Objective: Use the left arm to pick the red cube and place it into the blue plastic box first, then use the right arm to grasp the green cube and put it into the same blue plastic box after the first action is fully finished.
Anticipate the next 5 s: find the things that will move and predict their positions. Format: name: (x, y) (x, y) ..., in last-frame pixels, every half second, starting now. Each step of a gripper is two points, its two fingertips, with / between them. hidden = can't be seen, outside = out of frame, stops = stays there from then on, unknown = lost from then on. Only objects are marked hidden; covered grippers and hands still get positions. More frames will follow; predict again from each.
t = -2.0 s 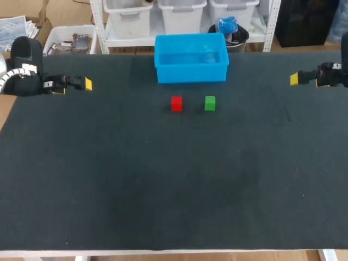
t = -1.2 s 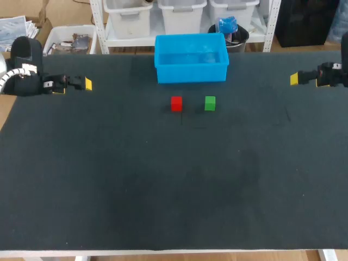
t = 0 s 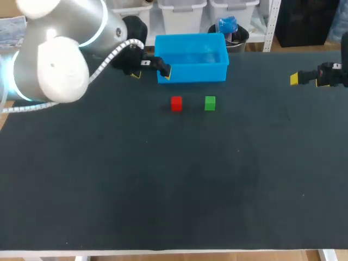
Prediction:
red cube: (176, 104) (176, 104) (176, 104) (176, 104) (176, 104) (176, 104) (177, 96) (176, 71) (173, 53) (170, 52) (170, 52)
robot's left gripper: (138, 75)/(166, 77) (141, 73)/(169, 76) (153, 91)/(182, 90) (159, 100)/(187, 99) (158, 106)/(186, 106) (162, 106)/(183, 106) (170, 103)/(180, 103) (172, 73)/(183, 73) (168, 48)/(178, 51) (166, 50)/(176, 53) (165, 51)/(175, 54)

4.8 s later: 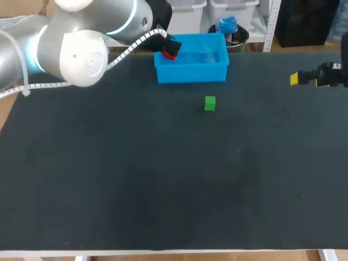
red cube: (170, 53) (170, 51) (172, 45) (175, 42) (176, 48) (177, 55) (176, 63) stops
robot's left gripper: (165, 51)/(175, 54) (165, 48)/(175, 52) (171, 41)/(180, 44) (171, 40)/(179, 43) (174, 49)/(182, 52) (173, 50)/(185, 55) (171, 34)/(193, 43) (165, 37)/(188, 46) (136, 56)/(160, 65) (102, 68)/(123, 79) (96, 67)/(113, 80)

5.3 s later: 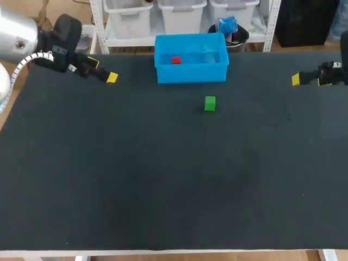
green cube: (210, 103) (210, 103) (210, 103) (210, 103) (210, 103) (210, 103) (210, 103) (210, 103) (211, 100) (214, 84) (214, 59)
robot's right gripper: (295, 83)/(319, 83) (248, 79)/(277, 78) (233, 82)/(264, 80) (230, 81)/(262, 83) (210, 87)/(241, 88) (205, 94)/(235, 94) (202, 100)/(231, 99) (200, 104)/(228, 102) (207, 106)/(219, 105) (209, 89)/(219, 89) (210, 55)/(221, 55)

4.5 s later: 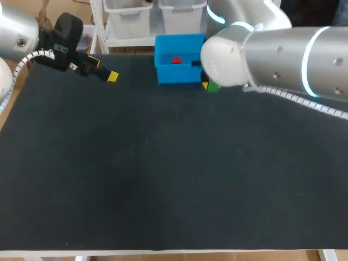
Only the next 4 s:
green cube: (214, 84) (214, 59) (215, 44) (215, 43) (216, 43) (214, 40) (212, 39) (208, 48) (207, 53)
robot's right gripper: (209, 89)/(219, 89) (210, 55)/(221, 55) (209, 48)/(220, 48) (210, 48)/(221, 48) (210, 45)/(220, 44) (211, 38)/(220, 38) (207, 40)/(215, 40) (204, 49)/(213, 49) (203, 52)/(212, 52)

